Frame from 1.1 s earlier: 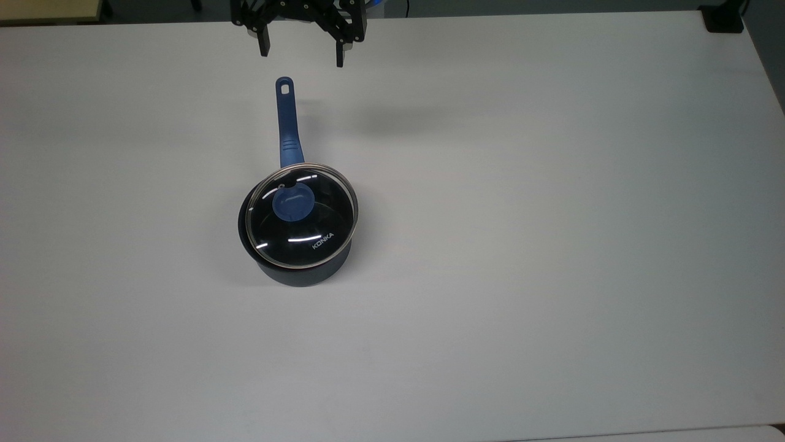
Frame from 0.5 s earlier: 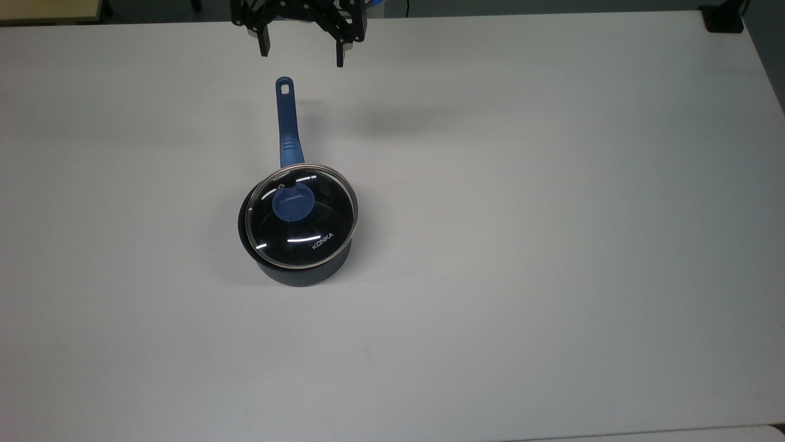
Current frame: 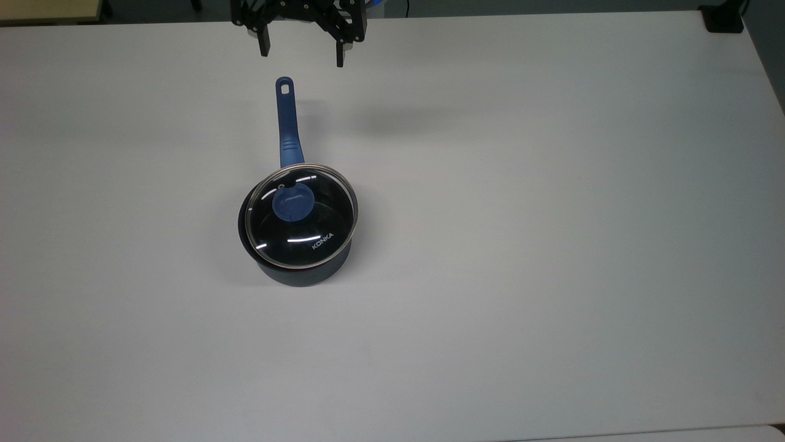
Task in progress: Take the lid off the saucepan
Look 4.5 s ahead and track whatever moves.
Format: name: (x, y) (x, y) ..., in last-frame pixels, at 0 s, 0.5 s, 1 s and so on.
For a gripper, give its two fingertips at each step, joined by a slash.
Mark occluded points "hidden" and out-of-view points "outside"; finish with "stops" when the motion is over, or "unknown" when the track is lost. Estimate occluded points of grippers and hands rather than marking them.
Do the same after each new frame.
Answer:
glass lid with blue knob: (302, 216) (302, 216) (302, 216) (302, 216) (303, 216) (315, 208) (337, 172) (385, 142) (372, 172) (369, 172)
gripper: (269, 52)/(337, 62) (263, 53)/(332, 61) (235, 93)/(304, 90) (249, 178)/(312, 182) (272, 204)/(331, 209) (280, 210)/(317, 213) (313, 153)/(353, 154) (367, 137)/(400, 134) (354, 164)/(389, 164) (359, 134)/(414, 137)

